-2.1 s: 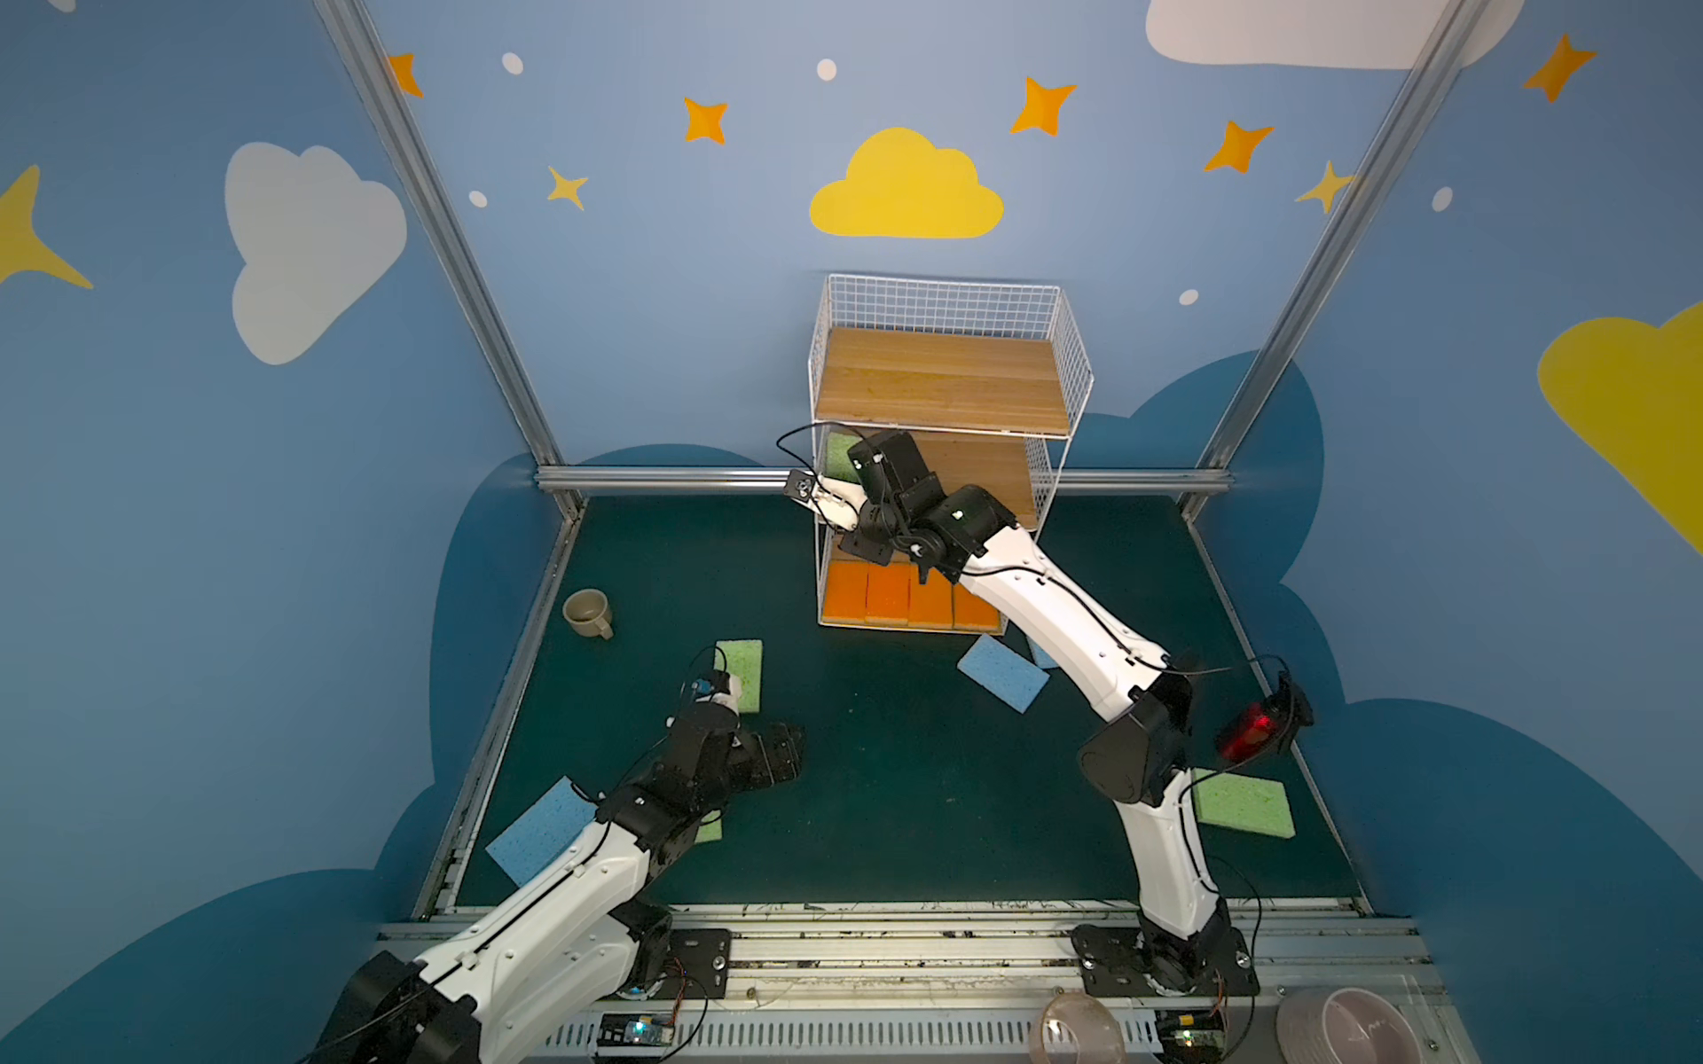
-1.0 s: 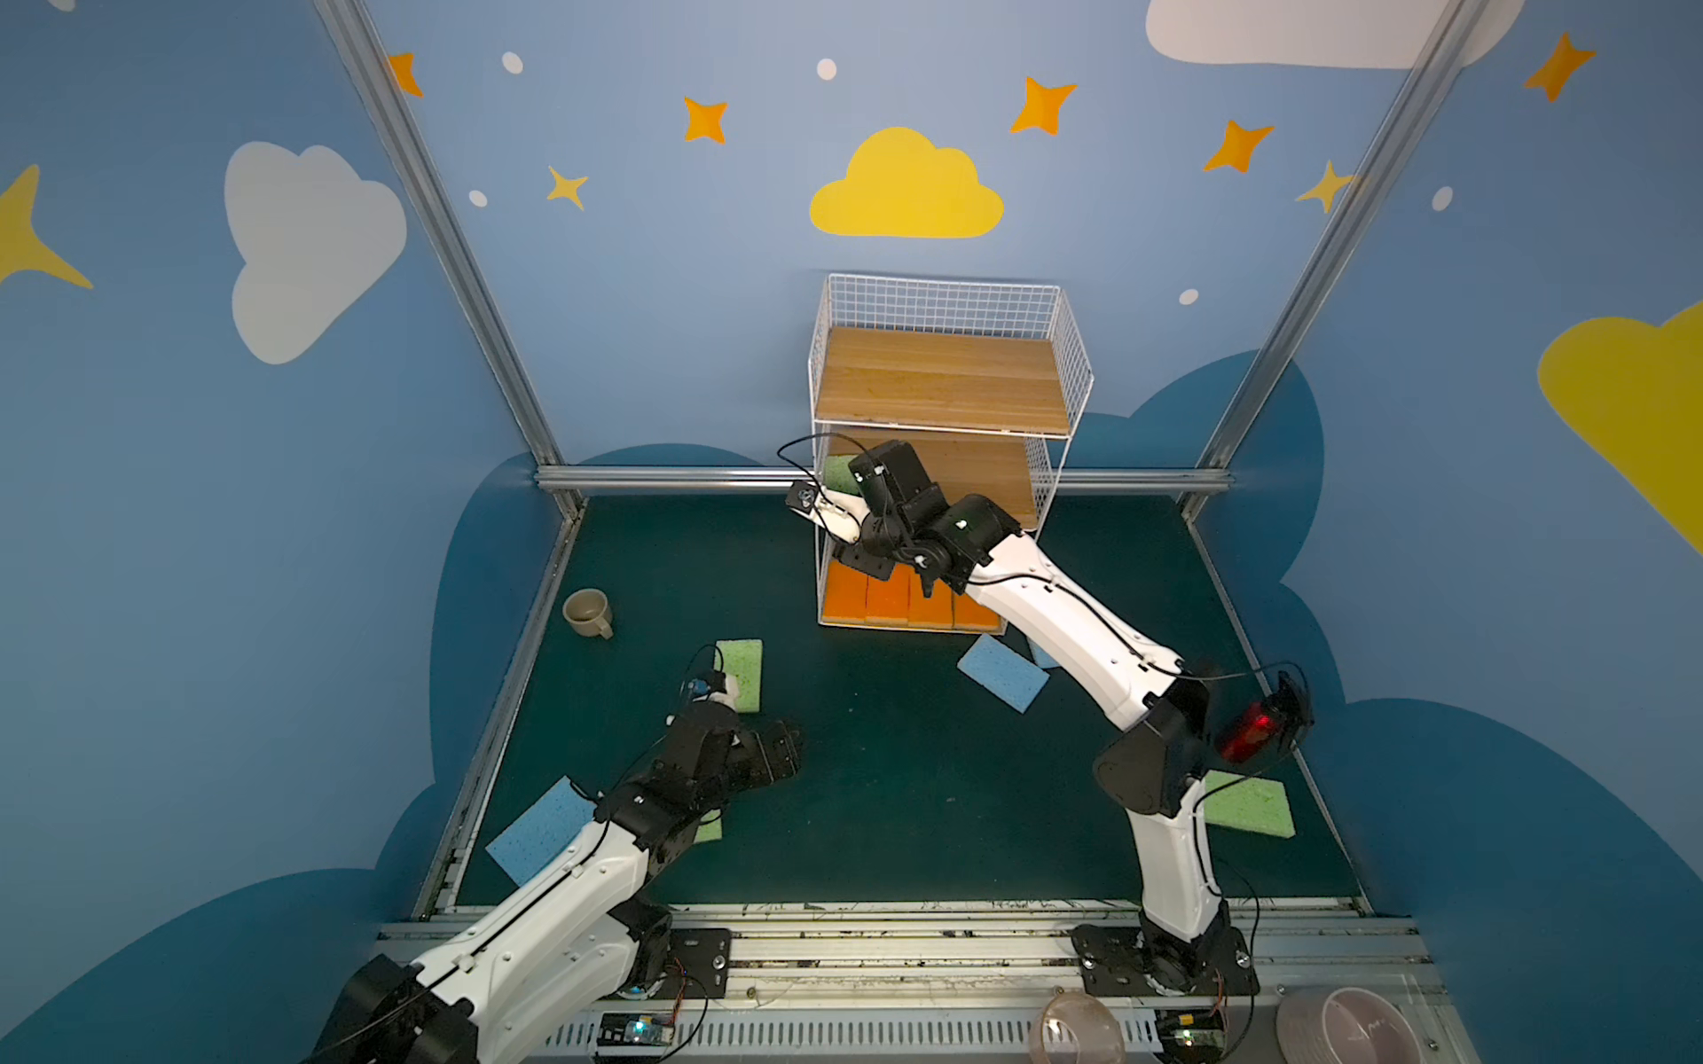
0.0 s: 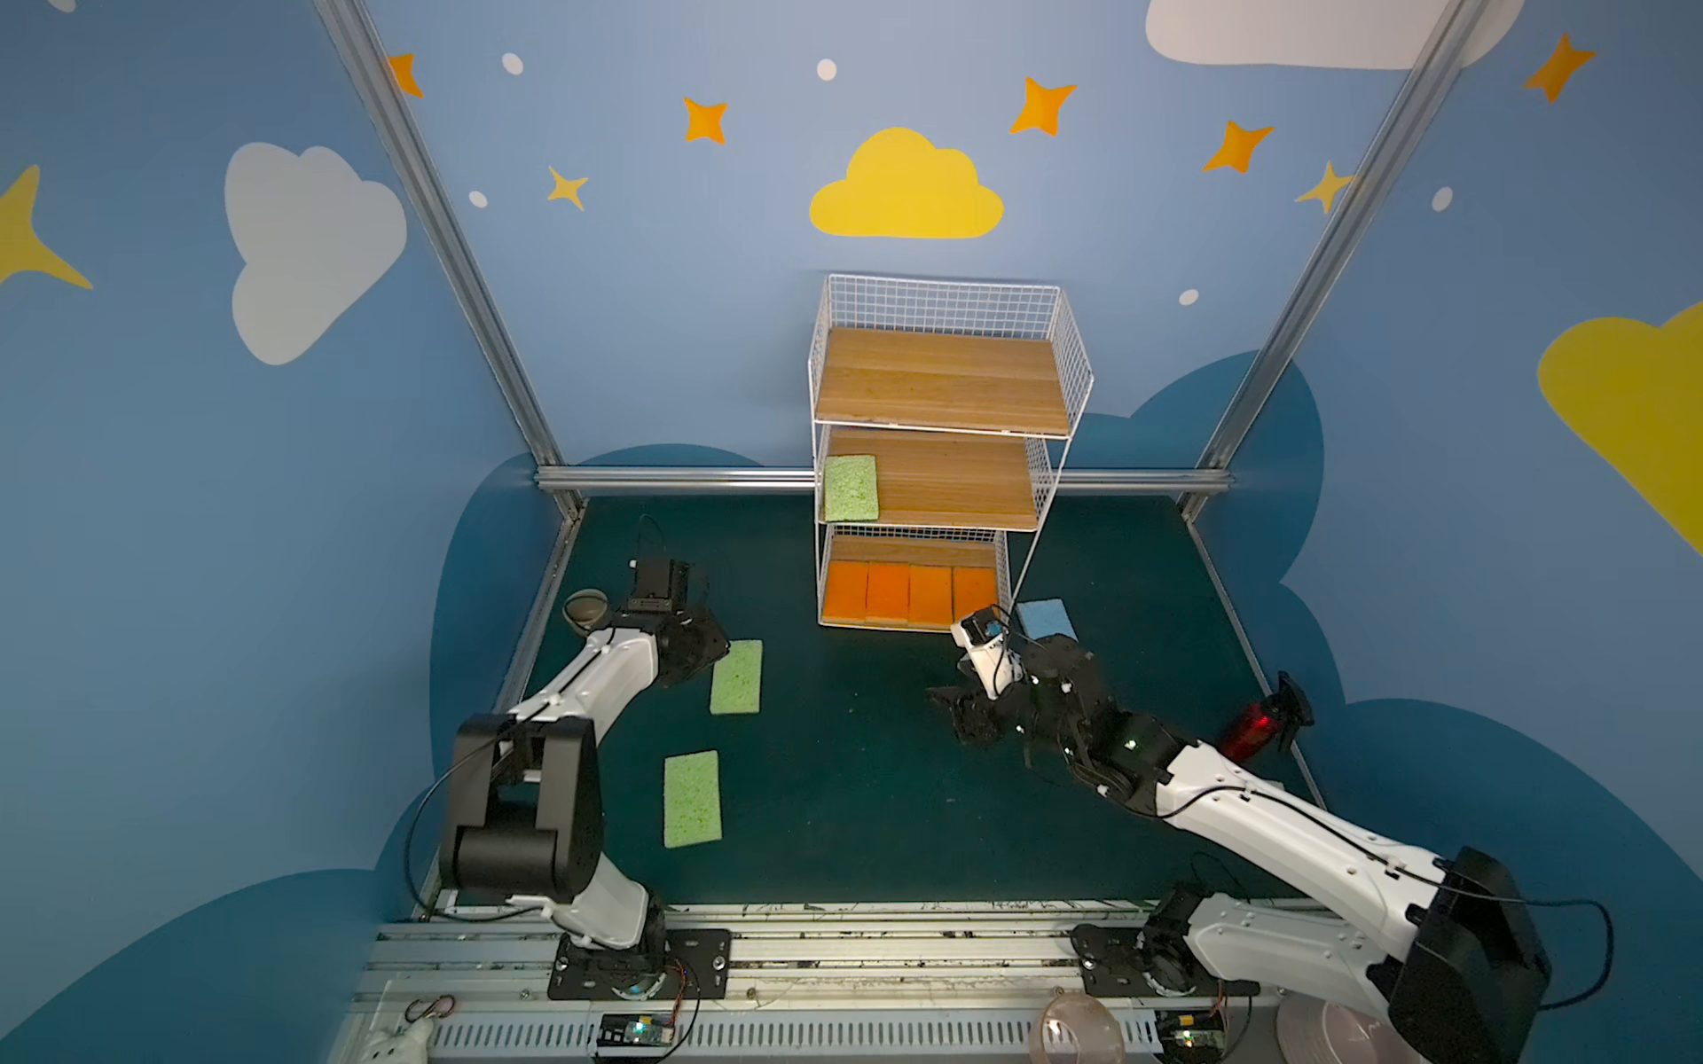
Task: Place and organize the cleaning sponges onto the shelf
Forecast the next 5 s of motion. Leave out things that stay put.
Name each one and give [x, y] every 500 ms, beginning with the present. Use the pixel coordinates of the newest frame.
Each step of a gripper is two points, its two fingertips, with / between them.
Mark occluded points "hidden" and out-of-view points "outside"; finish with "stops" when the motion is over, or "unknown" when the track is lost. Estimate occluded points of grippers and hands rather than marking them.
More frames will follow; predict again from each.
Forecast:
green sponge: [737, 676] [756, 682] [824, 703] [884, 721] [884, 721] hidden hidden hidden hidden [881, 681] [897, 614]
left gripper: [724, 638]/[697, 676] [749, 657]/[725, 692] [816, 676]/[800, 710] [863, 694]/[855, 730] [824, 704]/[822, 742] [788, 723]/[790, 763] [788, 721]/[790, 761] [788, 716]/[793, 755] [785, 713]/[790, 754] [783, 711]/[786, 753] [788, 694]/[791, 736]
right gripper: [931, 694]/[953, 734] [931, 679]/[952, 722] [942, 689]/[964, 734] [937, 714]/[954, 756] [892, 722]/[908, 758] [863, 729]/[899, 734] [865, 729]/[899, 734] [868, 726]/[899, 731] [871, 713]/[902, 717] [874, 700]/[904, 703] [891, 635]/[921, 634]

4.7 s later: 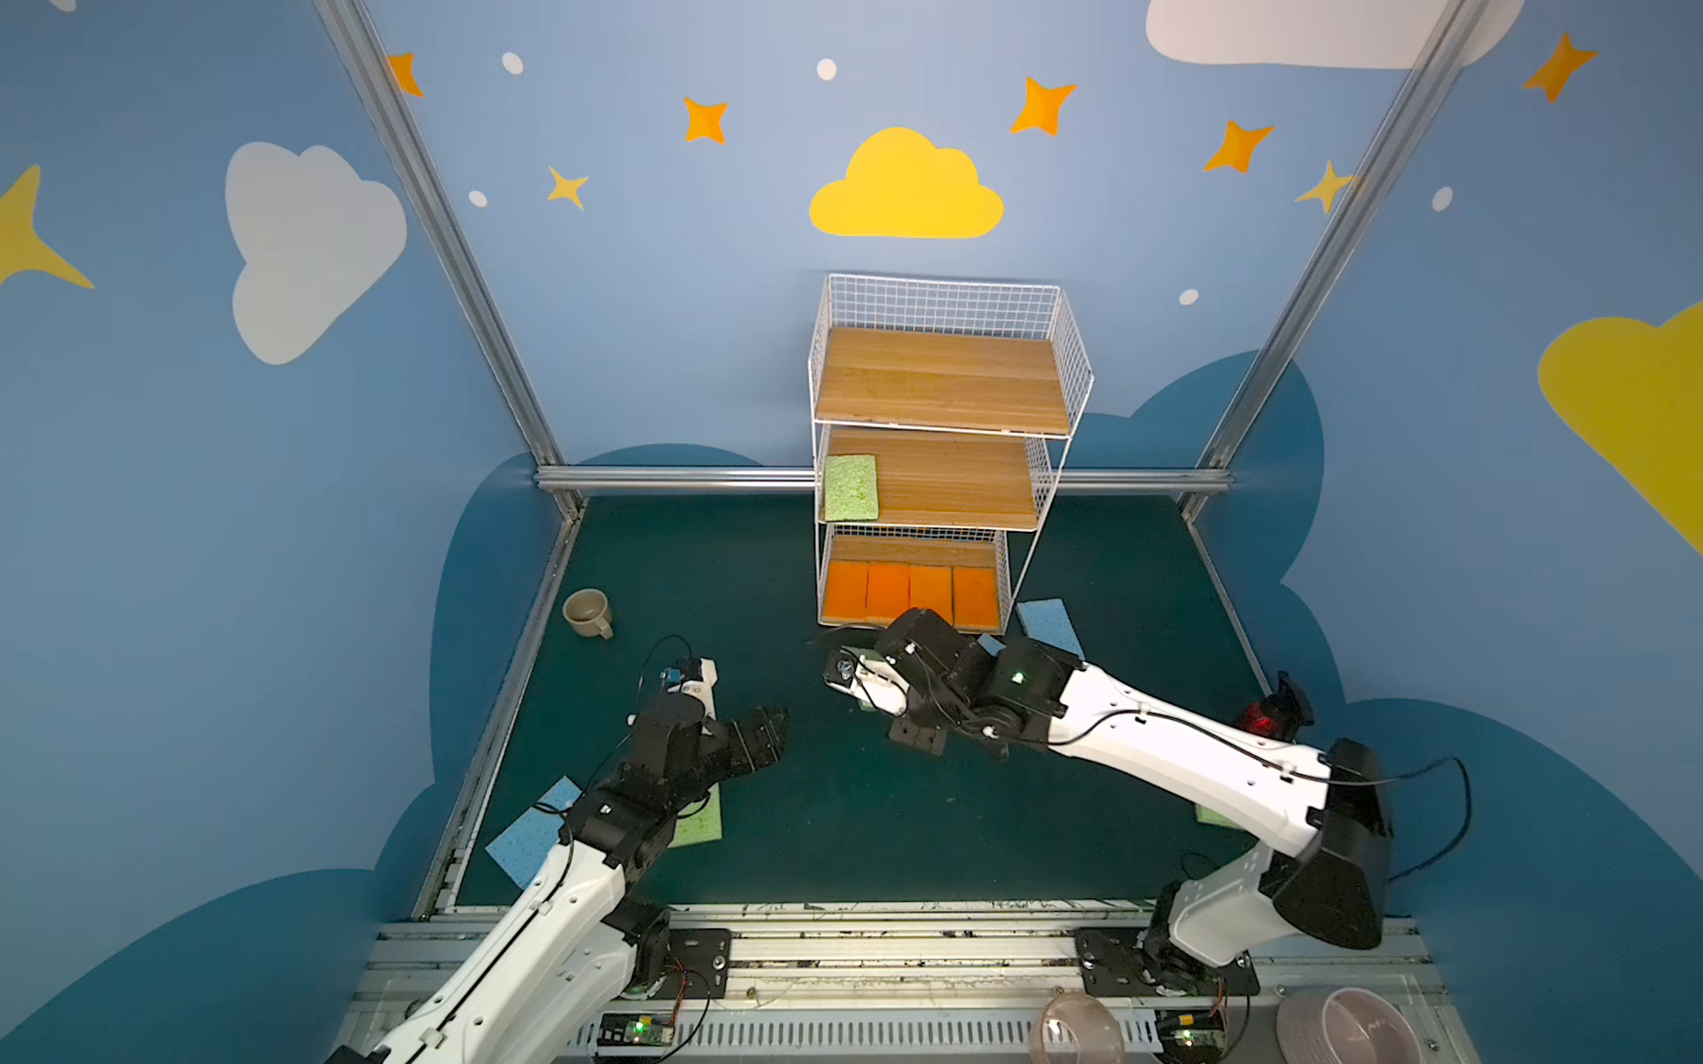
green sponge: [881, 681] [907, 570] [926, 476] [899, 481] stops
green sponge: [692, 798] [692, 798] [692, 798] [692, 798] [692, 798] [692, 798] [692, 798] [692, 798] [692, 798] [777, 763] [866, 719]
left gripper: [782, 710]/[785, 753] [791, 684]/[795, 725] [801, 660]/[805, 700] [807, 652]/[809, 692] [809, 652]/[812, 692] [809, 652]/[812, 692] [804, 652]/[806, 692] [766, 678]/[772, 718] [745, 750]/[756, 787] [825, 729]/[830, 769] [907, 678]/[906, 716]
right gripper: [876, 694]/[905, 697] [901, 595]/[931, 592] [917, 509]/[949, 501] [888, 504]/[921, 496] [884, 500]/[920, 491] [874, 511]/[914, 500] [865, 521]/[907, 508] [884, 527]/[923, 511] [923, 596]/[955, 620] [998, 652]/[1017, 689] [1007, 674]/[1030, 716]

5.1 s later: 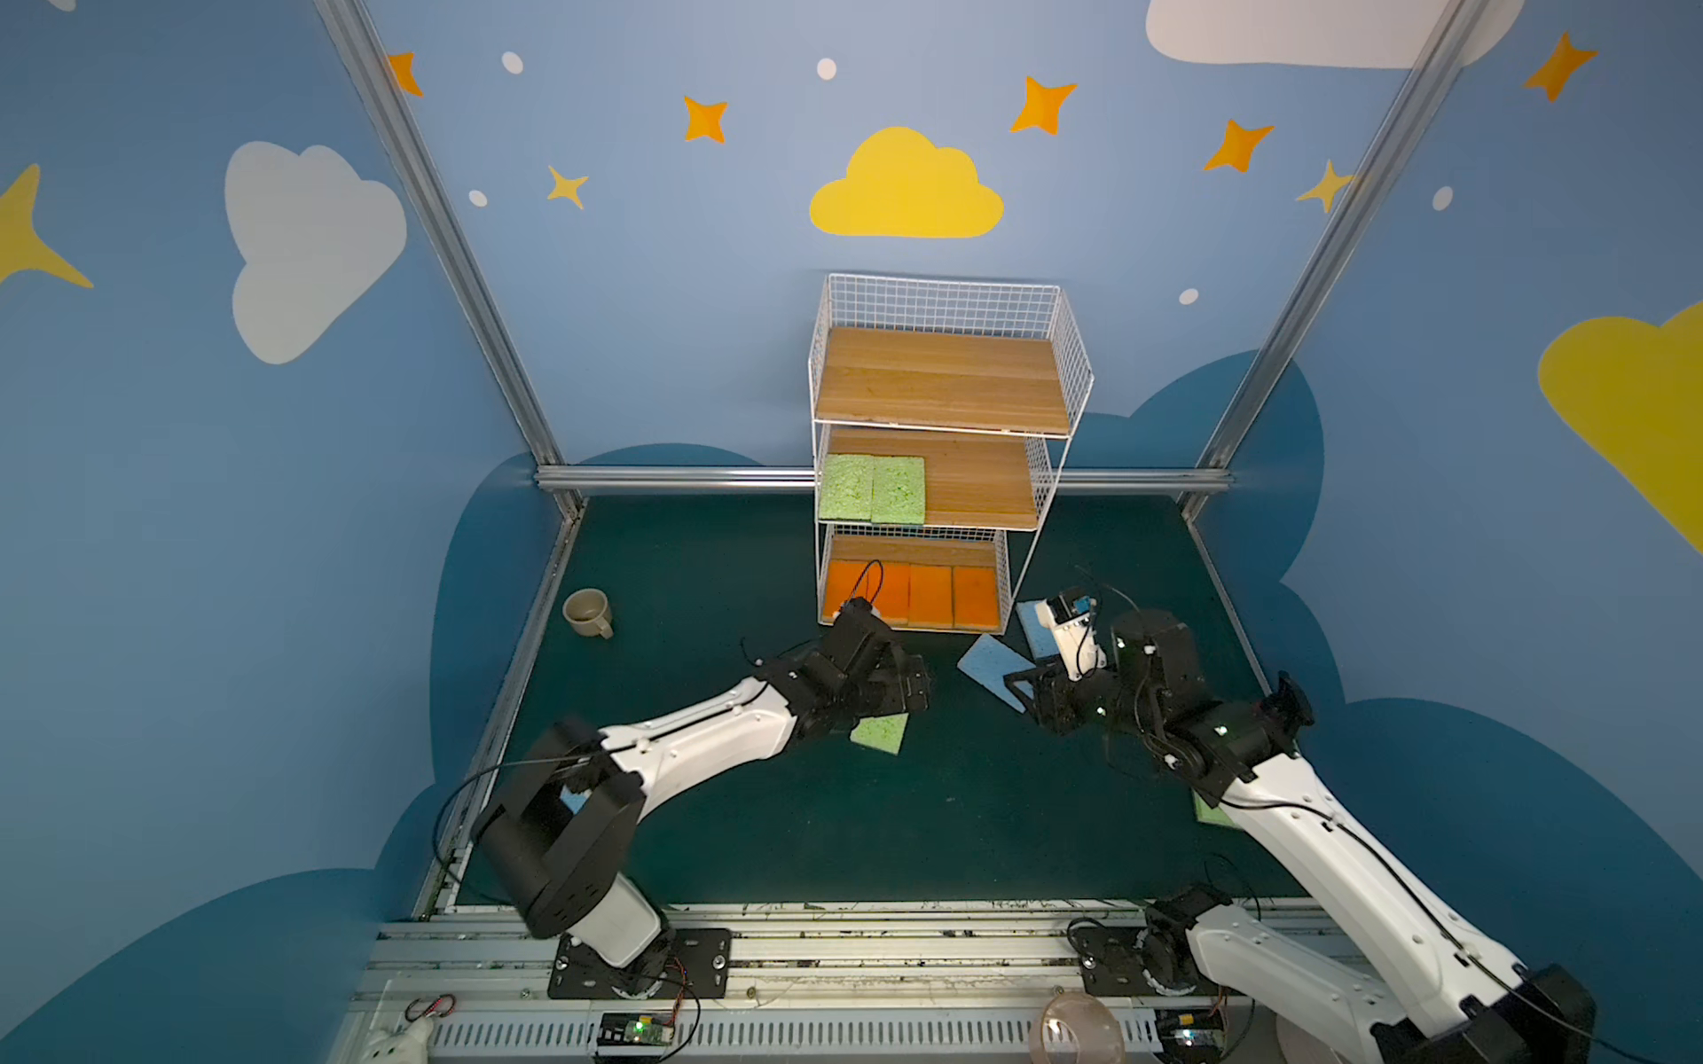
green sponge: [884, 710] [884, 710] hidden hidden hidden hidden hidden [974, 529] [968, 515] [959, 494] [955, 487]
left gripper: [923, 668]/[921, 705] [817, 713]/[820, 753] [785, 718]/[793, 755] [787, 718]/[793, 755] [788, 717]/[793, 755] [787, 714]/[792, 754] [786, 712]/[791, 752] [787, 711]/[792, 751] [790, 709]/[795, 749] stops
right gripper: [1009, 678]/[1032, 721] [921, 692]/[942, 729] [860, 721]/[902, 729] [858, 723]/[896, 729] [856, 724]/[893, 729] [862, 716]/[898, 721] [893, 672]/[927, 677] [945, 591]/[978, 592] [961, 540]/[993, 542] [954, 514]/[986, 517] [949, 505]/[981, 508]

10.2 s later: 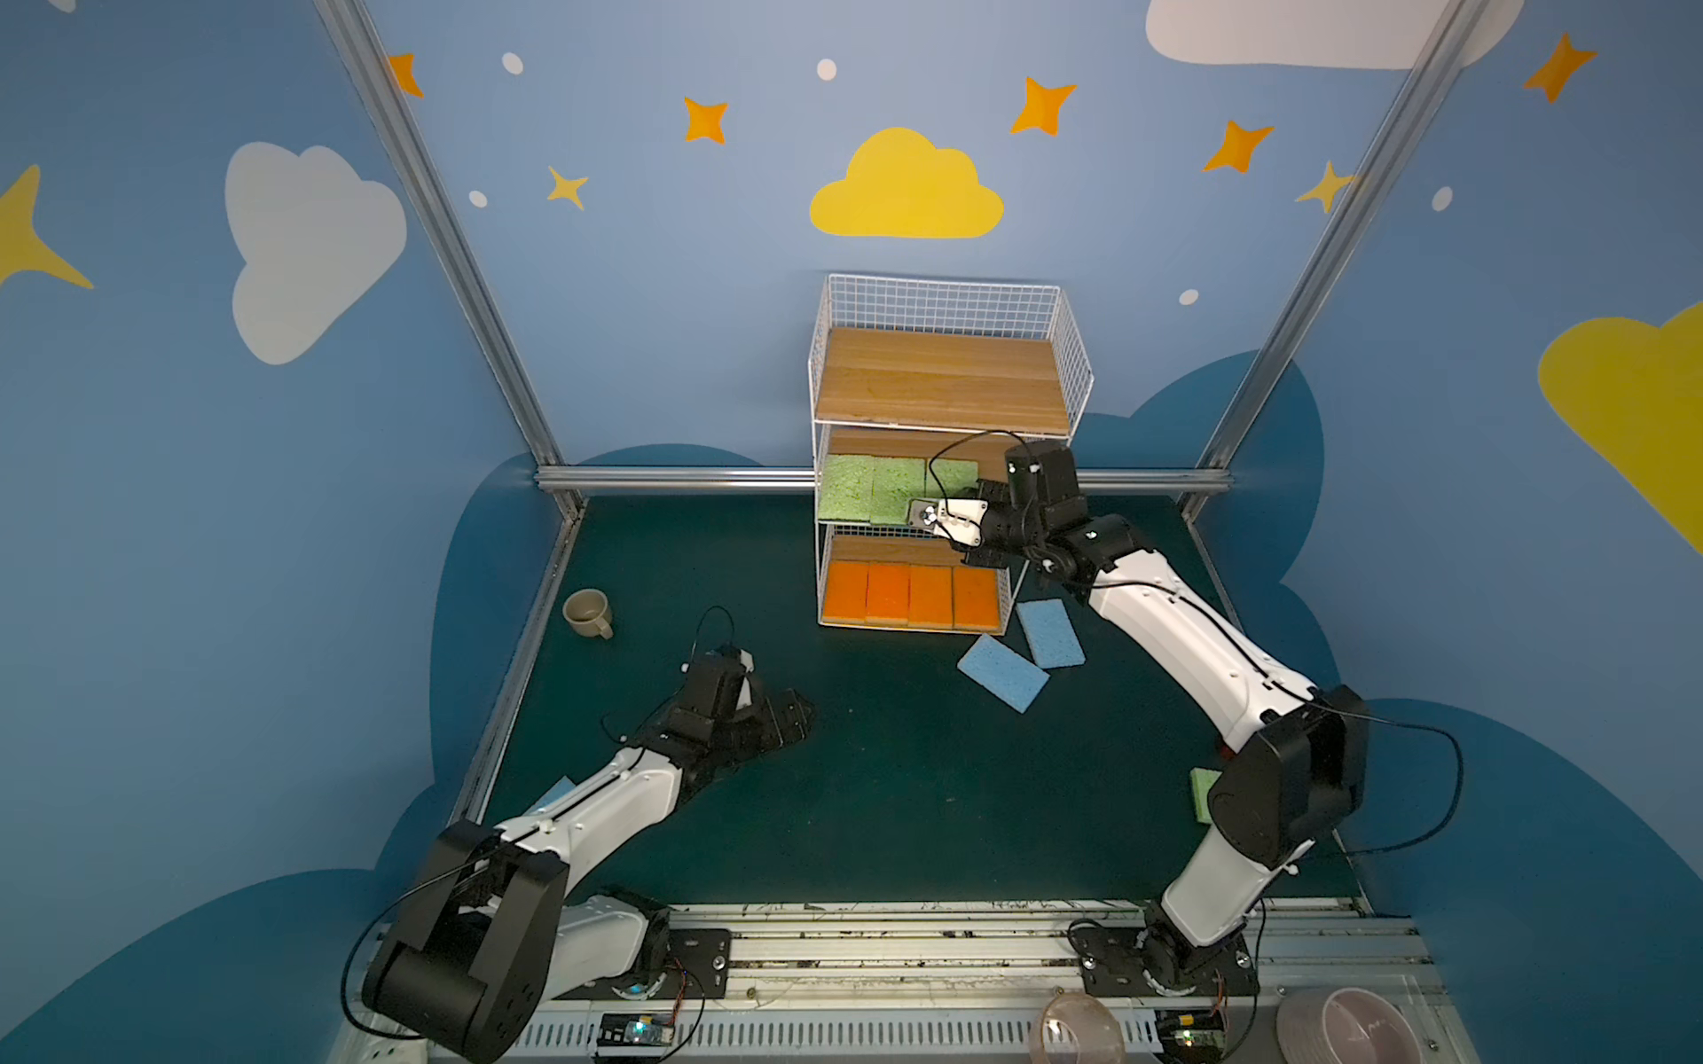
left gripper: [812, 694]/[814, 731] [829, 700]/[831, 739] [846, 705]/[849, 747] [876, 748]/[872, 791] [889, 754]/[883, 796] [898, 751]/[893, 793] stops
right gripper: [958, 521]/[993, 527] [978, 575]/[1009, 598] [998, 628]/[1025, 670] [1093, 704]/[1087, 743] [1131, 733]/[1145, 785] [1144, 728]/[1182, 787] [1135, 705]/[1177, 754] [1157, 711]/[1208, 762] [1153, 715]/[1211, 770] [1145, 714]/[1199, 769] [1130, 713]/[1181, 765]

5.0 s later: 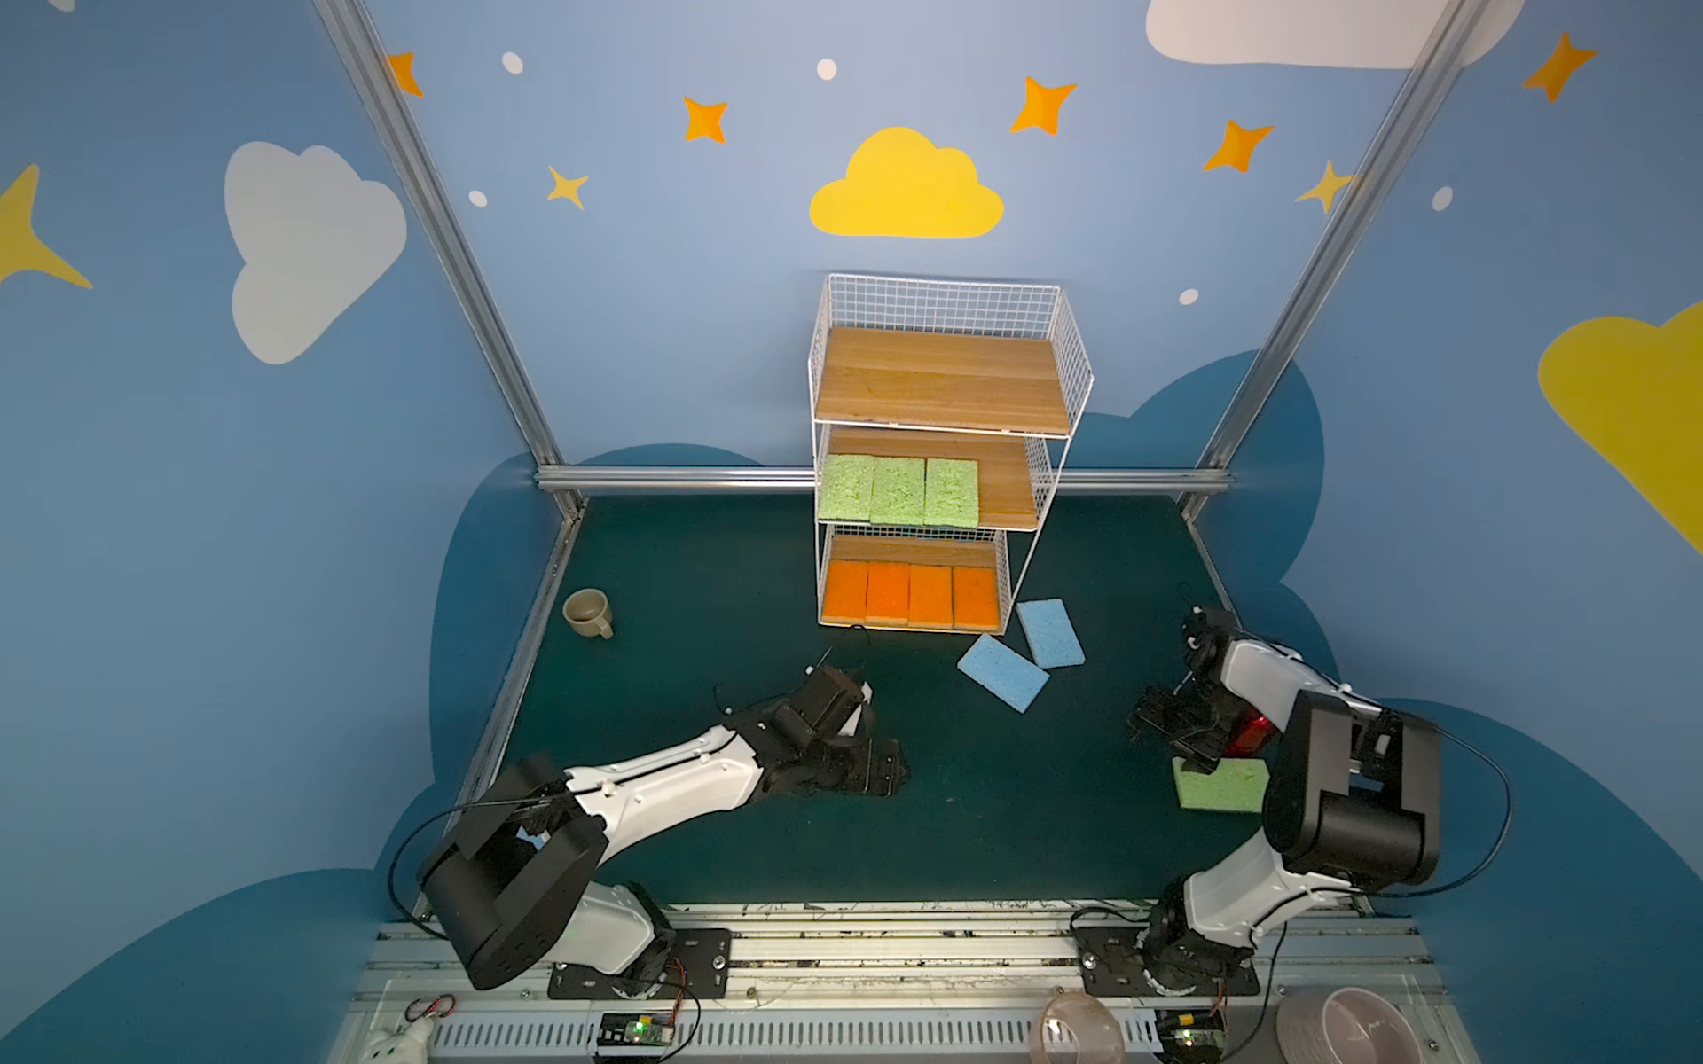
green sponge: [1224, 785] [1125, 760] [1060, 757] [1006, 763] [1006, 763] [993, 757] [979, 750] [970, 746] [961, 742] [961, 742] hidden
left gripper: [905, 750]/[899, 793] [894, 754]/[889, 797] [889, 737]/[882, 778] [886, 713]/[876, 750] [901, 724]/[890, 759] [888, 731]/[881, 769] [873, 737]/[870, 779] [873, 735]/[870, 778] [866, 733]/[863, 775] [854, 732]/[852, 775] [849, 737]/[849, 779]
right gripper: [1136, 713]/[1187, 766] [1050, 713]/[1097, 753] [1027, 726]/[1069, 760] [1027, 745]/[1064, 774] [1047, 774]/[1080, 802] [1040, 752]/[1072, 777] [1030, 724]/[1062, 747] [1012, 740]/[1044, 762] [979, 742]/[1008, 765] [944, 745]/[971, 766] [931, 763]/[967, 771]

